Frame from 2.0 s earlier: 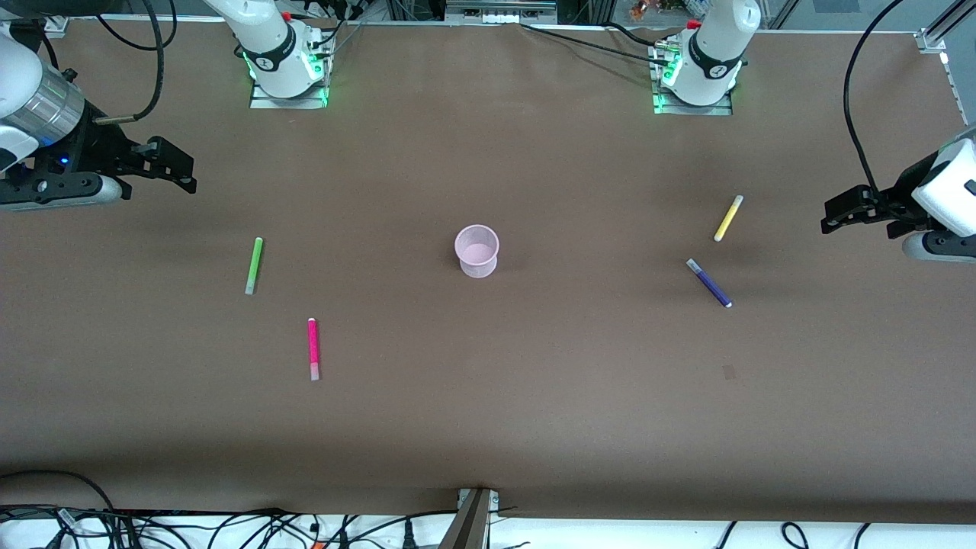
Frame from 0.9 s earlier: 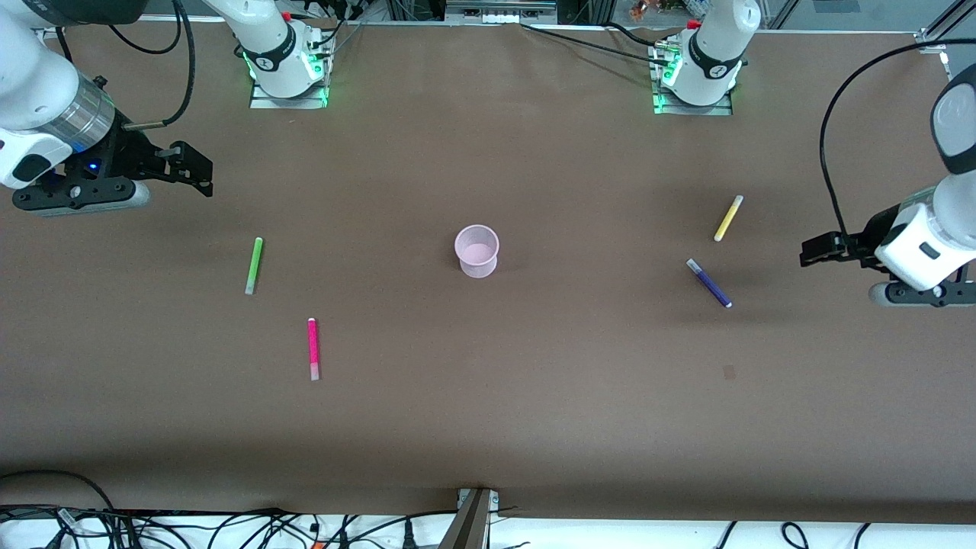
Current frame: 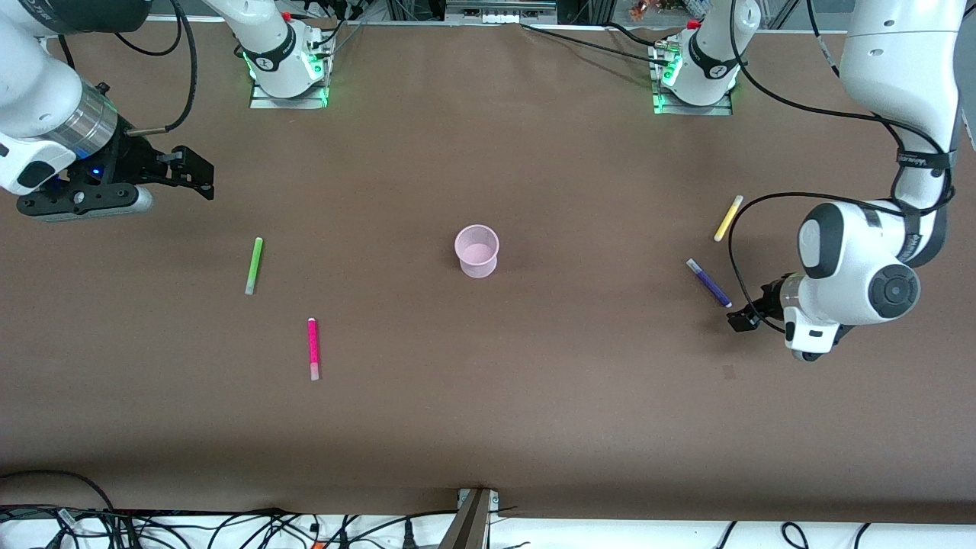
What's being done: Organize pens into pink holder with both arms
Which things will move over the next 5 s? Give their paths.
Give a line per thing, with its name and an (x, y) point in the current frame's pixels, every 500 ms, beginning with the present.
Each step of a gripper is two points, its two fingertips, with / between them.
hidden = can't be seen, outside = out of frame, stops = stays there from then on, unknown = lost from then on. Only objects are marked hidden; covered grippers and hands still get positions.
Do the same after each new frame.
purple pen: (709, 282) (709, 282) (709, 282) (709, 283) (707, 284) (705, 286) (703, 287) (699, 285) (629, 267) (551, 267) (513, 258)
robot's left gripper: (729, 317)/(760, 291) (713, 316)/(740, 289) (710, 310)/(731, 289) (713, 305)/(723, 295) (710, 303)/(719, 294) (709, 302)/(717, 295) (708, 302)/(713, 297) (712, 305)/(717, 300) (641, 280)/(645, 272) (560, 274)/(564, 267) (521, 263)/(526, 257)
robot's right gripper: (149, 201)/(209, 195) (149, 201)/(209, 195) (148, 202)/(209, 195) (149, 202)/(209, 196) (149, 202)/(209, 196) (149, 202)/(209, 196) (148, 205)/(208, 199) (146, 206)/(207, 200) (146, 206)/(207, 200) (151, 212)/(211, 204) (169, 245)/(223, 230)

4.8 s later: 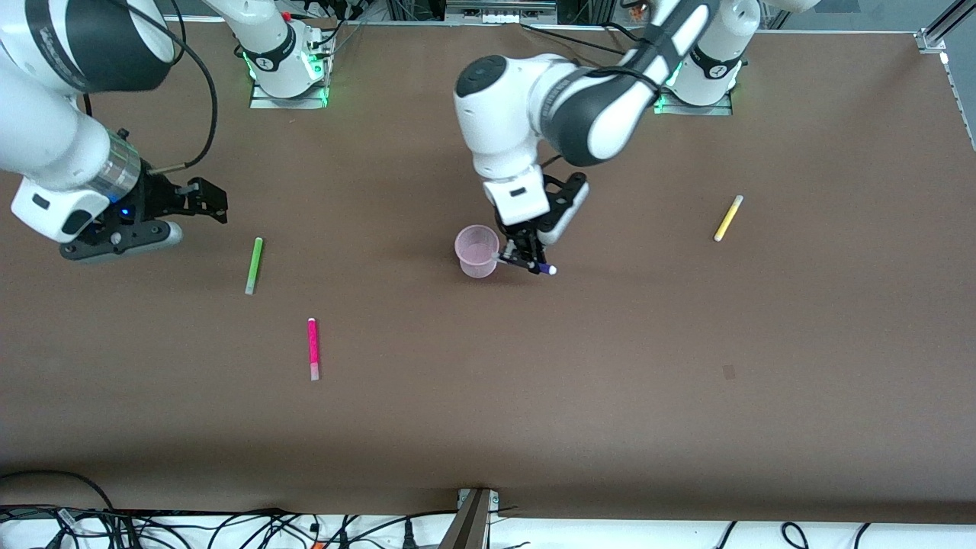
purple pen: (522, 262) (502, 253) (487, 248) (474, 244) (474, 244) (474, 244) (474, 244) (474, 244) (474, 244) (474, 244) hidden
pink pen: (314, 349) (314, 349) (314, 349) (314, 349) (314, 349) (315, 348) (327, 330) (339, 313) (409, 271) (460, 245) (478, 239)
robot's left gripper: (533, 270)/(537, 264) (516, 263)/(521, 258) (503, 254)/(509, 249) (484, 255)/(509, 234) (517, 280)/(552, 245) (616, 322)/(654, 285) (696, 318)/(748, 297) (774, 276)/(832, 272) (798, 273)/(856, 268) stops
robot's right gripper: (165, 231)/(221, 219) (184, 255)/(236, 240) (254, 289)/(297, 278) (280, 322)/(317, 315) (299, 326)/(326, 320) (306, 327)/(316, 325) (308, 327)/(315, 326) (329, 292)/(337, 292) (411, 237)/(418, 241) (498, 221)/(503, 228) (509, 226)/(513, 234)

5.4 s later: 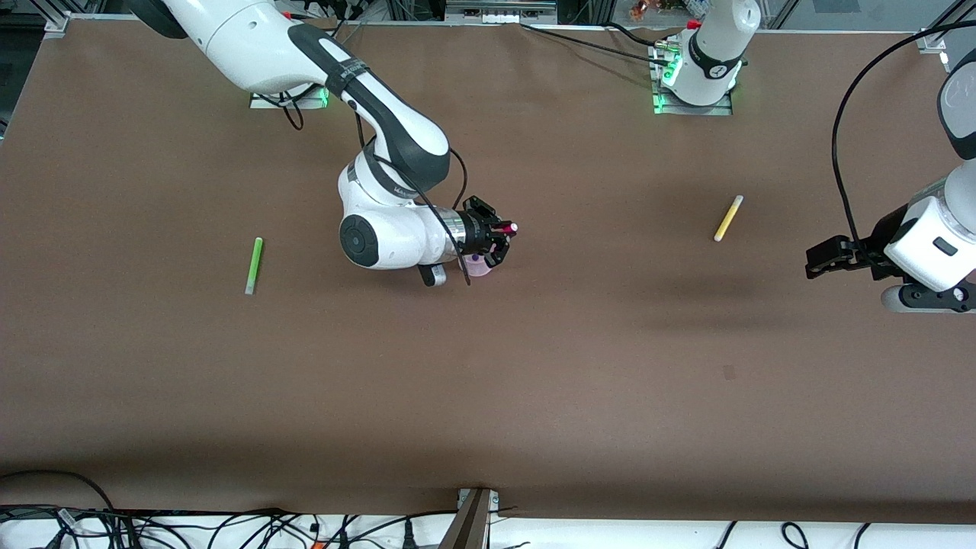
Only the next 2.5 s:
pink pen: (491, 235) (491, 236) (479, 260) stops
robot's right gripper: (508, 225)/(511, 233) (508, 224)/(511, 232) (504, 221)/(513, 244) (464, 241)/(484, 280) (377, 250)/(411, 278) (248, 198)/(295, 210)

